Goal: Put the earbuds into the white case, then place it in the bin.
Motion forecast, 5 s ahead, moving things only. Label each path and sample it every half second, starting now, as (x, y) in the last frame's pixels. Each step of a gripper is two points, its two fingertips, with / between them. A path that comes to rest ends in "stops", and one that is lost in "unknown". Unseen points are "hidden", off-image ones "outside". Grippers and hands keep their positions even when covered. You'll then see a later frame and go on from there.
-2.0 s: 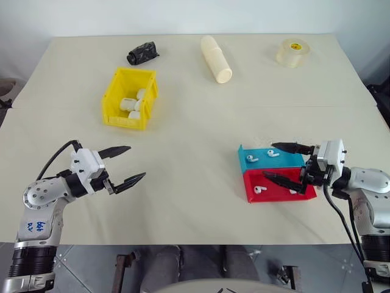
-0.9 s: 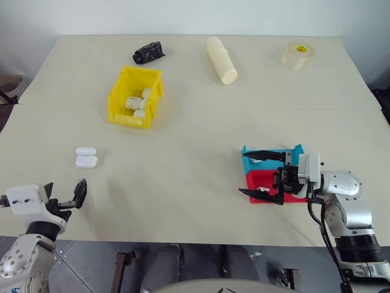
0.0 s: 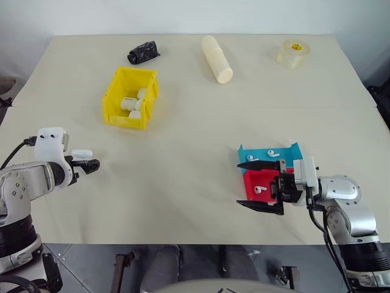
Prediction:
white earbud case: (82, 159) (84, 159) (83, 160) (91, 162) (147, 159) (200, 172) (224, 183) stops
left gripper: (71, 158)/(99, 164) (73, 157)/(99, 164) (72, 157)/(97, 166) (82, 166)/(103, 169) (142, 153)/(158, 174) (197, 157)/(207, 189) (222, 167)/(230, 199) stops
right gripper: (237, 165)/(236, 201) (235, 161)/(231, 196) (233, 163)/(229, 197) (235, 164)/(231, 197) (263, 159)/(255, 192) (302, 178)/(287, 211) (309, 170)/(299, 201) (295, 171)/(297, 203) (293, 184)/(297, 197) stops

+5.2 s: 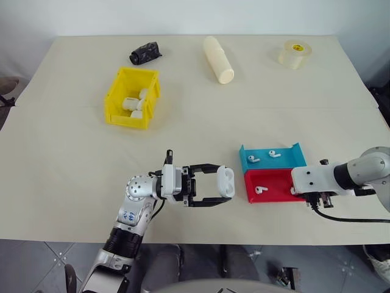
white earbud case: (226, 181) (225, 182) (224, 182) (220, 175) (218, 168) (219, 165) (220, 166) (221, 167) (222, 168) (211, 169) (203, 168)
white earbud: (296, 190) (295, 190) (294, 190) (266, 172) (239, 152) (227, 154) (226, 154) (227, 157) (228, 160) (216, 162) (205, 161)
left gripper: (223, 167)/(232, 198) (223, 167)/(231, 198) (222, 167)/(230, 198) (218, 162)/(227, 192) (215, 156)/(226, 186) (215, 153)/(227, 184) (216, 154)/(227, 186) (217, 155)/(228, 187) (218, 155)/(228, 188) (207, 157)/(218, 187) (198, 157)/(210, 183)
right gripper: (293, 186)/(294, 195) (292, 187)/(293, 195) (291, 187)/(292, 195) (262, 166)/(261, 176) (237, 145)/(232, 156) (225, 147)/(221, 157) (226, 145)/(221, 157) (231, 138)/(222, 161) (235, 131)/(223, 165) (275, 145)/(260, 179) (306, 153)/(291, 183)

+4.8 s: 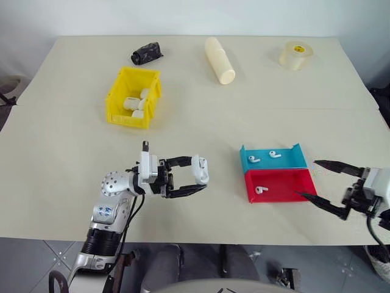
white earbud case: (200, 170) (207, 165) (214, 162) (220, 164) (221, 165) (222, 164) (221, 163) (217, 154) (216, 145) (217, 145) (212, 148)
white earbud: (203, 163) (209, 157) (217, 155) (223, 157) (224, 158) (224, 157) (224, 155) (220, 147) (219, 139) (221, 137) (216, 142)
white earbud: (274, 154) (274, 154) (274, 154) (274, 154) (274, 154) (273, 154) (268, 151) (248, 143) (228, 140) (225, 145) (218, 155)
left gripper: (196, 159)/(207, 186) (202, 155)/(215, 180) (210, 152)/(223, 178) (216, 154)/(228, 180) (216, 154)/(229, 181) (217, 154)/(230, 180) (217, 152)/(230, 178) (212, 145)/(226, 170) (211, 138)/(225, 162) (213, 137)/(227, 162) (208, 140)/(220, 165)
right gripper: (313, 161)/(296, 192) (295, 140)/(285, 170) (281, 135)/(278, 162) (274, 142)/(275, 164) (273, 147)/(273, 159) (271, 147)/(272, 158) (267, 147)/(266, 155) (248, 139)/(243, 148) (229, 135)/(222, 144) (225, 140)/(220, 150) (226, 147)/(221, 167)

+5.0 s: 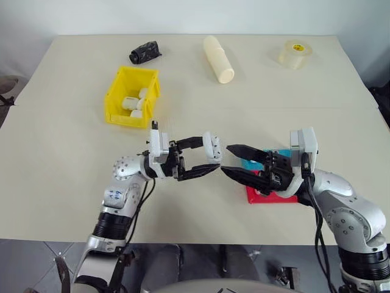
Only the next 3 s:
white earbud case: (212, 148) (204, 170) (182, 159) (160, 148) (137, 130) (128, 116) (118, 105)
left gripper: (208, 140)/(220, 165) (204, 159)/(205, 182) (178, 151)/(188, 169) (153, 144)/(170, 157) (130, 128)/(151, 139) (124, 114)/(145, 128) (119, 126)/(138, 147)
right gripper: (226, 147)/(221, 167) (211, 161)/(211, 165) (227, 152)/(223, 164) (242, 142)/(235, 163) (249, 135)/(238, 166) (252, 139)/(241, 171) (260, 145)/(247, 176)

